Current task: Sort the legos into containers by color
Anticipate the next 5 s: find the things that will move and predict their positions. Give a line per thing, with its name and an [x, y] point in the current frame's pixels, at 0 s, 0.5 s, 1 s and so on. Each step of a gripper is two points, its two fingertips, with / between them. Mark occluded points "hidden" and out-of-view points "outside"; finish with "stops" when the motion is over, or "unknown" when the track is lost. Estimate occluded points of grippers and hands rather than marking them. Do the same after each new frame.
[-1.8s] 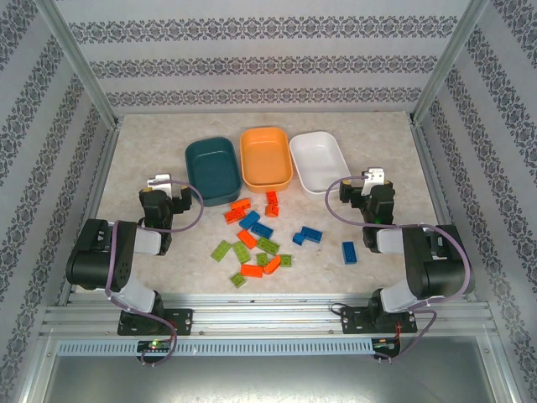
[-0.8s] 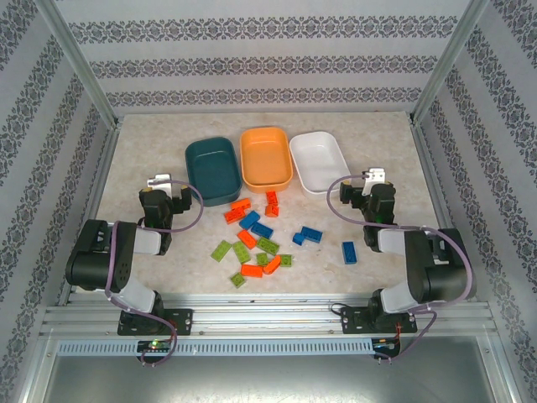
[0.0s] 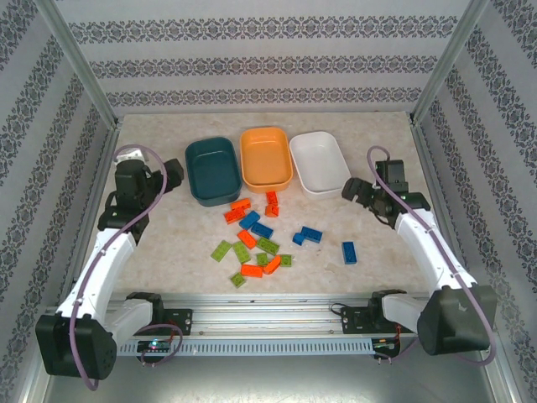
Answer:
long blue lego brick: [349, 253] [349, 253] [349, 253] [347, 253] [341, 240] [329, 196] [316, 176] [311, 176] stops
robot's left gripper: [145, 175]/[173, 164] [183, 203]/[207, 194] [189, 210]/[211, 199] [197, 219]/[217, 208] [199, 221]/[218, 211] [214, 219]/[231, 214] [225, 225]/[243, 228] [223, 229]/[242, 232] [216, 223]/[236, 230] [209, 216]/[231, 225] [210, 217]/[232, 225]
robot's right gripper: [350, 190]/[378, 202] [345, 236]/[367, 247] [338, 242]/[357, 250] [337, 249]/[350, 254] [338, 249]/[346, 251] [324, 191]/[332, 193] [311, 169]/[318, 171] [307, 171]/[318, 174] [307, 158]/[327, 161] [306, 212]/[327, 210] [303, 225]/[322, 225]

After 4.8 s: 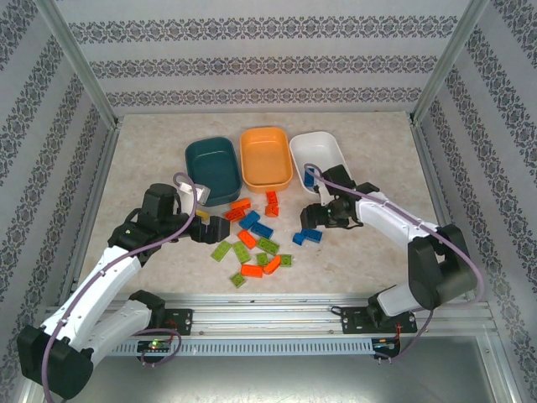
long blue lego brick: [311, 234] [311, 236] [311, 239] [311, 240] [314, 239] [319, 206] [322, 155] [320, 169] [325, 179] hidden [325, 179]
robot's left gripper: [209, 216]/[231, 225] [210, 217]/[232, 225] [210, 218]/[232, 225] [210, 218]/[232, 225] [210, 218]/[232, 226] [210, 218]/[232, 226] [211, 218]/[233, 226] [225, 229]/[243, 236] [220, 223]/[239, 232] [200, 212]/[224, 224] [205, 214]/[228, 225]
robot's right gripper: [306, 223]/[325, 222] [301, 226]/[320, 226] [301, 240]/[317, 241] [302, 237]/[316, 238] [309, 238]/[316, 238] [311, 213]/[317, 213] [319, 153]/[324, 154] [316, 167]/[321, 167] [318, 169]/[328, 170] [306, 183]/[324, 183] [288, 230]/[310, 227]

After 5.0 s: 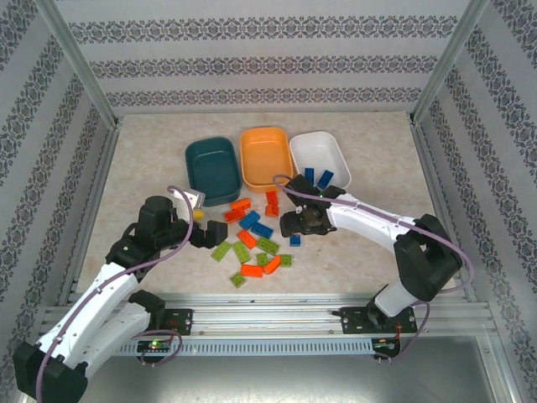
small square blue lego brick: [294, 240] [294, 240] [294, 240] [303, 228] [317, 192] [324, 163] [321, 164] [317, 170] stops
robot's left gripper: [205, 214]/[228, 225] [206, 215]/[229, 226] [206, 215]/[229, 226] [207, 216]/[230, 226] [213, 221]/[234, 230] [219, 227]/[239, 236] [219, 226]/[239, 235] [218, 226]/[238, 236] [219, 224]/[238, 235] [220, 225]/[239, 237] [222, 226]/[240, 239]
robot's right gripper: [288, 230]/[310, 228] [285, 237]/[303, 234] [288, 238]/[301, 237] [292, 235]/[301, 234] [318, 179]/[327, 181] [320, 157]/[328, 160] [316, 161]/[324, 164] [315, 159]/[326, 162] [299, 182]/[314, 184] [273, 217]/[292, 216] [265, 212]/[283, 211]

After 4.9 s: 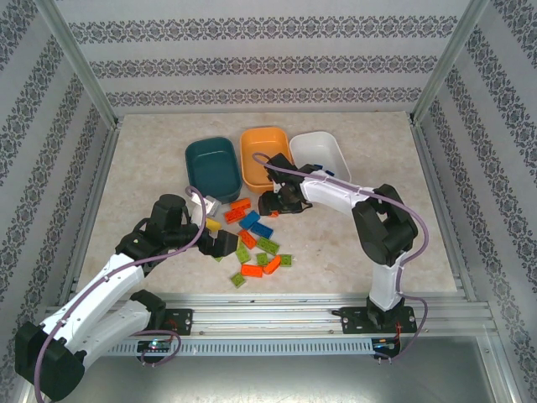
robot's right gripper: [265, 211]/[283, 210] [265, 216]/[284, 215] [264, 213]/[280, 213] [267, 213]/[279, 213] [287, 205]/[300, 206] [270, 216]/[287, 216] [270, 217]/[284, 216] [273, 216]/[282, 216] [283, 207]/[291, 207] [295, 187]/[304, 189] [273, 155]/[281, 156]

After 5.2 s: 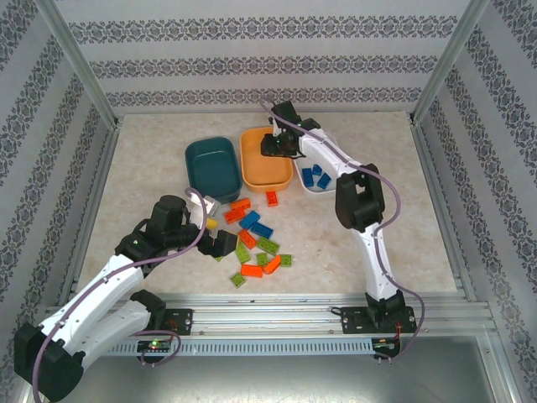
robot's left gripper: [218, 224]/[239, 238] [218, 225]/[238, 238] [211, 220]/[233, 235] [192, 210]/[219, 225] [195, 211]/[221, 226] [196, 212]/[222, 228] [196, 212]/[222, 228] [196, 212]/[222, 228] [199, 213]/[224, 230] [203, 216]/[227, 232] [205, 217]/[228, 233]
robot's right gripper: [266, 151]/[274, 152] [259, 148]/[273, 149] [263, 163]/[283, 162] [265, 211]/[285, 208] [260, 201]/[278, 199] [265, 203]/[278, 201] [270, 206]/[280, 204] [279, 210]/[287, 209] [272, 180]/[281, 179] [265, 152]/[274, 152] [261, 147]/[272, 147]

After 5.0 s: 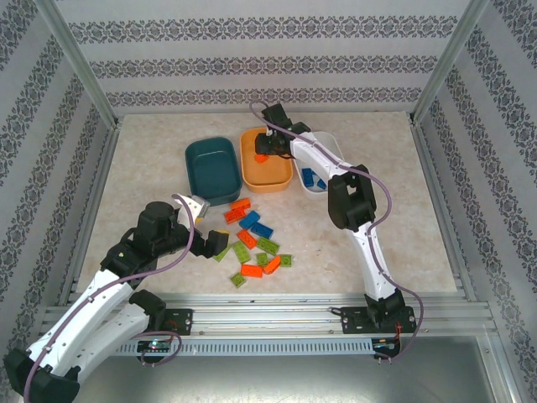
robot's left gripper: [205, 217]/[228, 233] [204, 216]/[228, 233] [208, 219]/[230, 235] [215, 222]/[236, 236] [214, 222]/[235, 236] [213, 221]/[234, 236] [212, 220]/[234, 235] [212, 220]/[233, 235] [212, 220]/[233, 235] [196, 214]/[222, 228] [170, 206]/[201, 217]
robot's right gripper: [261, 147]/[272, 147] [263, 143]/[280, 143] [294, 189]/[315, 188] [295, 253]/[313, 250] [284, 260]/[301, 256] [287, 255]/[302, 252] [288, 251]/[309, 247] [286, 265]/[303, 260] [291, 268]/[300, 265] [284, 240]/[292, 238] [237, 179]/[244, 179]

